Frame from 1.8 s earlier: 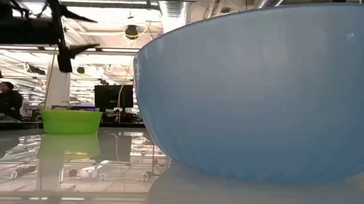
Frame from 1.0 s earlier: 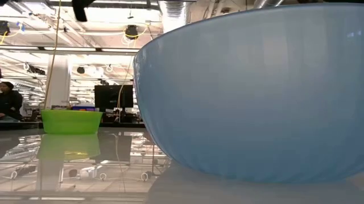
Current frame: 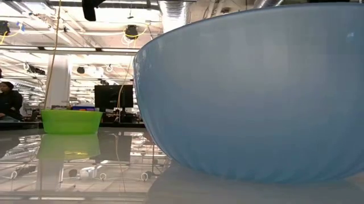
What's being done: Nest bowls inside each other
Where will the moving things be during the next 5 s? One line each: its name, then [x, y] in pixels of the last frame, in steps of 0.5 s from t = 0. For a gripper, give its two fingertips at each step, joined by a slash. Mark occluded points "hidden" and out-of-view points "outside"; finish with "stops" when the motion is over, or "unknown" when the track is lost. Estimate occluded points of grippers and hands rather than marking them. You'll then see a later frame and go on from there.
light blue bowl: [262, 93] [262, 93] [256, 86] [226, 58] [224, 48] [267, 72] [281, 93] [282, 102] [284, 108] [284, 113] [283, 115]
robot's right gripper: outside/[307, 21] [283, 60]/[282, 88] [264, 109]/[267, 125] [200, 66]/[200, 67] [242, 58]/[242, 59] [287, 76]/[288, 76] [302, 92]/[303, 92] [302, 101]/[305, 102] [298, 99]/[305, 100] [288, 74]/[303, 80] [258, 6]/[261, 25]

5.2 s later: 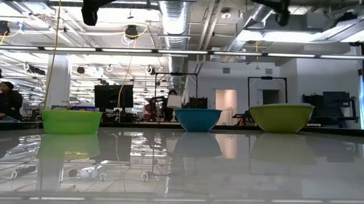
teal bowl: [198, 120] [198, 120] [198, 120] [198, 120] [203, 115] [227, 95] [252, 74] [272, 61] [277, 79] [282, 97] [284, 110]
robot's right gripper: outside/[246, 3] outside/[204, 19] [199, 70]/[204, 79] [192, 95]/[195, 98] [198, 128]/[203, 128] [185, 74]/[186, 75] [227, 50]/[228, 50] [266, 73]/[267, 73] [279, 98]/[280, 98] [274, 108]/[275, 108] [264, 110]/[277, 108]

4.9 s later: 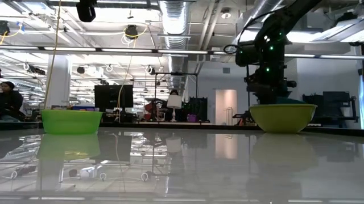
small lime green bowl: [71, 122] [71, 122] [71, 122] [71, 122] [122, 97] [191, 41] [239, 52] [250, 72] [245, 68] [238, 72] [235, 73]
robot's left gripper: outside [116, 10]/outside [89, 67]/[93, 46] [74, 117]/[83, 114] [120, 112]/[120, 112] [200, 24]/[200, 24] [248, 36]/[248, 36] [259, 68]/[259, 68] [251, 64]/[251, 64] [243, 67]/[243, 67] [246, 65]/[246, 65]
robot's right gripper: [267, 115]/[278, 112] [242, 61]/[254, 71] [238, 6]/[244, 26] [236, 2]/[242, 24] outside/[239, 14] outside outside outside outside/[301, 8] [311, 40]/[313, 48] [291, 79]/[297, 83]

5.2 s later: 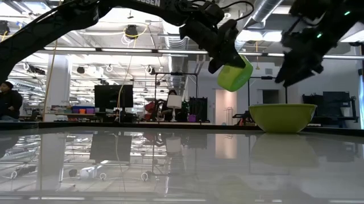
large olive green bowl: [283, 118] [283, 118] [275, 118] [254, 117] [220, 115] [193, 114] stops
small lime green bowl: [235, 74] [235, 60] [229, 52] [214, 41] [188, 30] [170, 29] [177, 36] [184, 67] [191, 97] [190, 104] hidden
robot's left gripper: [246, 64]/[246, 64] [246, 50]/[246, 50] [243, 42]/[243, 42] [224, 34]/[224, 34] [197, 21]/[197, 21] [170, 22]/[170, 22] [176, 23]/[176, 23] [193, 76]/[193, 76] [199, 103]/[199, 103] [203, 101]/[206, 96] [191, 65]/[196, 43]
robot's right gripper: [275, 83]/[284, 87] [269, 102]/[277, 103] [258, 116]/[258, 116] [230, 105]/[230, 105] [187, 99]/[187, 99] [181, 83]/[189, 91] [234, 6]/[243, 21] outside outside outside outside

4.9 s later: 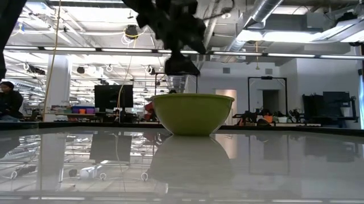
large olive green bowl: [192, 114] [192, 114] [192, 114] [192, 114] [192, 114] [192, 114] [192, 114] [192, 114] [197, 114] [200, 114] [200, 114]
red bowl: hidden hidden hidden hidden hidden hidden [3, 94] [169, 31] [191, 69] [204, 93] [204, 98]
robot's left gripper: [200, 74]/[207, 53] [125, 49]/[119, 24] [56, 66]/[42, 36] outside outside outside outside [172, 55]/[172, 55] [188, 99]/[188, 99] [198, 105]/[204, 99] [185, 78]/[197, 62]

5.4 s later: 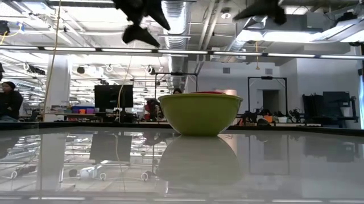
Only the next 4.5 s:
robot's left gripper: [161, 47]/[172, 32] [135, 17]/[142, 0] [121, 14]/outside [120, 14]/outside [120, 14]/outside [120, 13]/outside outside [83, 12]/outside [88, 32]/[89, 12] [95, 49]/[95, 30]
robot's right gripper: outside/[236, 17] [206, 58]/[206, 58] [203, 84]/[203, 84] [203, 92]/[203, 92] [207, 96]/[207, 96] [201, 80]/[203, 82] outside outside outside outside/[297, 7]

